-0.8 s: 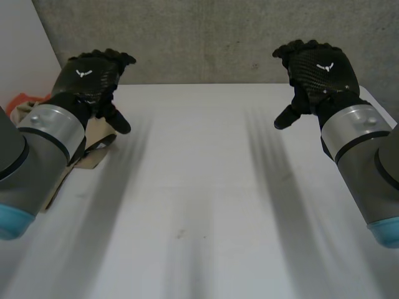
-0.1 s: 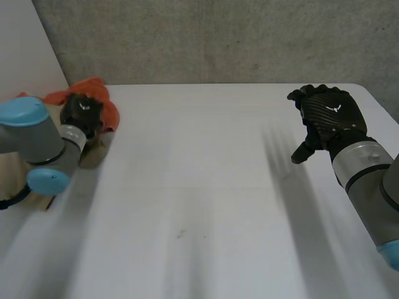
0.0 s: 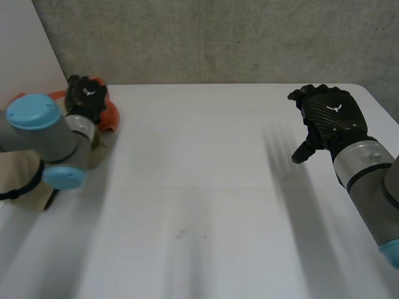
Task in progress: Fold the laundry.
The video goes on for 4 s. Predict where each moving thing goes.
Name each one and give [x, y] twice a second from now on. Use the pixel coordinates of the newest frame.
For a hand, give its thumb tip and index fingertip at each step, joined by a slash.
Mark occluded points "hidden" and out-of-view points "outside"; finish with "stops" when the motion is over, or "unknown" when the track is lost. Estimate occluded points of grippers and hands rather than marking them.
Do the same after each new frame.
khaki shorts: [49, 150] [179, 158] [182, 159] [185, 157] [202, 154] [226, 151] [227, 151] [228, 148] [229, 145]
left robot hand: [99, 118]/[105, 93] [246, 116]/[262, 44] [129, 116]/[137, 52] [106, 145]/[120, 89] [99, 166]/[116, 114] [119, 169]/[137, 123] [136, 165]/[151, 134] [137, 153]/[148, 133] [136, 140]/[145, 124]
right robot hand: [295, 159]/[289, 97] [306, 153]/[302, 91] [266, 188]/[249, 127] [276, 164]/[267, 127] [295, 135]/[289, 110] [312, 137]/[301, 100] [291, 188]/[278, 144] [268, 198]/[260, 169] [274, 183]/[266, 169]

